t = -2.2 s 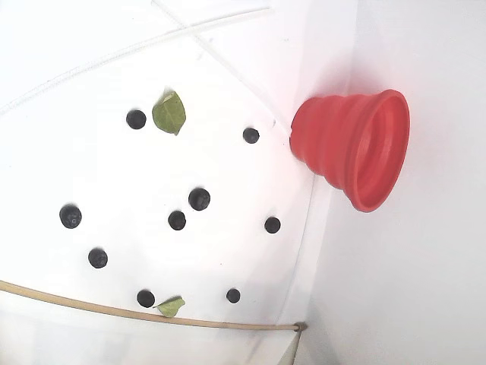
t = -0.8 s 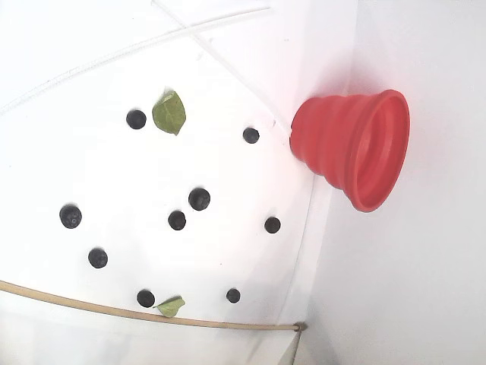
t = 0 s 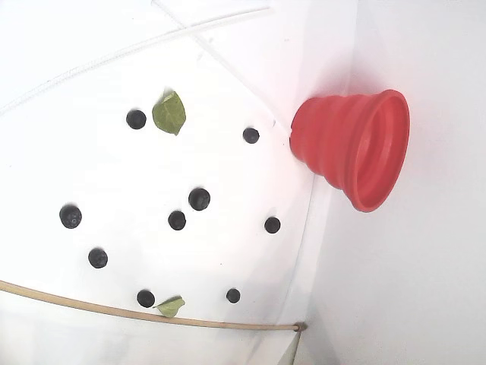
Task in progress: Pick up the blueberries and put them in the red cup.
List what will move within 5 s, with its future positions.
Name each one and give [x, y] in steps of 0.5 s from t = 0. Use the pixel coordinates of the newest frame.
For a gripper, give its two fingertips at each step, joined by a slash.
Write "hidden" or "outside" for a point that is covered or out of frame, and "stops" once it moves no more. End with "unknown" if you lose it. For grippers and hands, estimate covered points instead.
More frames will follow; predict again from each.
black gripper with pink fingertips: outside outside outside outside outside outside outside [391, 346]/[386, 363] [365, 317]/[362, 347] [335, 290]/[336, 322] [308, 270]/[313, 304]

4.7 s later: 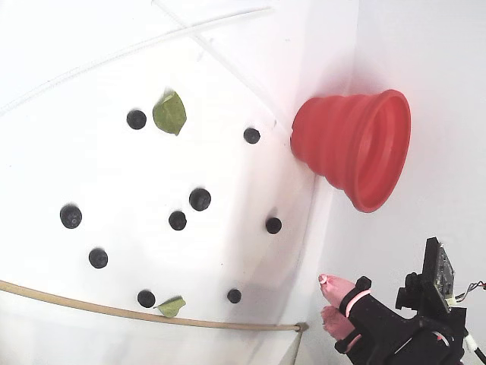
black gripper with pink fingertips: [322, 279]/[325, 312] [299, 265]/[305, 298] [273, 251]/[282, 286] [253, 239]/[265, 274] [237, 228]/[250, 262] [224, 218]/[238, 252] [211, 208]/[226, 242] [203, 196]/[218, 231] [199, 185]/[213, 222] [194, 182]/[208, 218] [191, 179]/[205, 215]

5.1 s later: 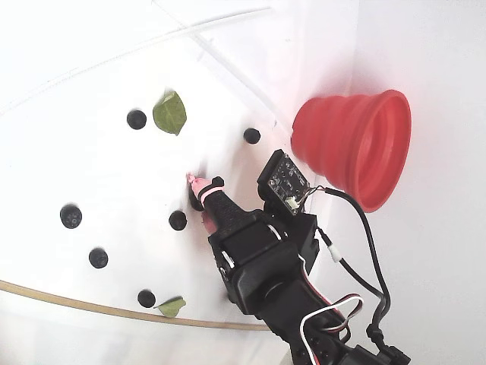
large blueberry: [200, 199] [200, 200] [202, 202] [203, 217] [229, 211] [258, 210] [290, 216] [321, 222] [356, 216] [383, 206] [382, 200]
black gripper with pink fingertips: [191, 178]/[204, 214] [189, 180]/[202, 214] [190, 184]/[203, 216] [189, 198]/[204, 231] [216, 192]/[230, 225] [245, 190]/[259, 224] [278, 197]/[290, 230] [310, 203]/[322, 236] [346, 197]/[356, 229] [374, 187]/[382, 219] [373, 183]/[382, 213]

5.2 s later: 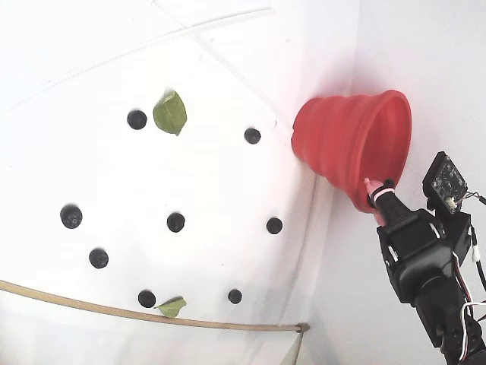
large blueberry: [376, 199] [388, 181] hidden hidden hidden hidden hidden hidden hidden hidden hidden
black gripper with pink fingertips: [367, 182]/[376, 212] [378, 164]/[388, 197] [391, 152]/[402, 187] [402, 149]/[413, 185] [389, 157]/[401, 195] [356, 162]/[369, 198] [319, 165]/[335, 200] [283, 168]/[300, 202] [266, 155]/[287, 186] [249, 142]/[275, 170] [232, 129]/[262, 154]

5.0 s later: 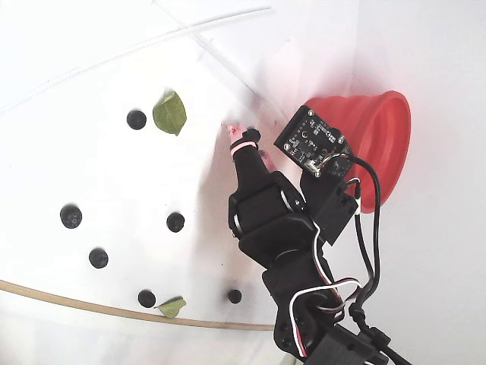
black gripper with pink fingertips: [232, 129]/[262, 154] [232, 122]/[261, 146] [234, 121]/[262, 145] [236, 120]/[263, 143] [238, 120]/[262, 142] [240, 120]/[261, 141] [243, 124]/[263, 144] [249, 133]/[268, 153] [255, 142]/[274, 162] [291, 141]/[307, 165] [326, 140]/[339, 169]

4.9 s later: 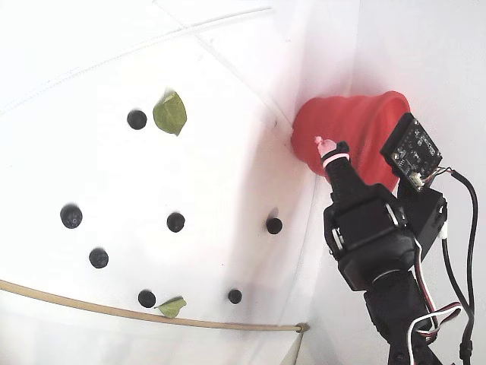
small blueberry: hidden hidden [382, 173] [404, 180] [400, 183] hidden hidden hidden hidden hidden hidden
black gripper with pink fingertips: [319, 141]/[333, 168] [348, 144]/[361, 175] [373, 155]/[384, 185] [396, 163]/[405, 191] [395, 167]/[404, 193] [396, 163]/[405, 192] [407, 157]/[416, 191] [410, 169]/[418, 205] [395, 189]/[405, 225] [387, 211]/[395, 247] [375, 229]/[383, 263]

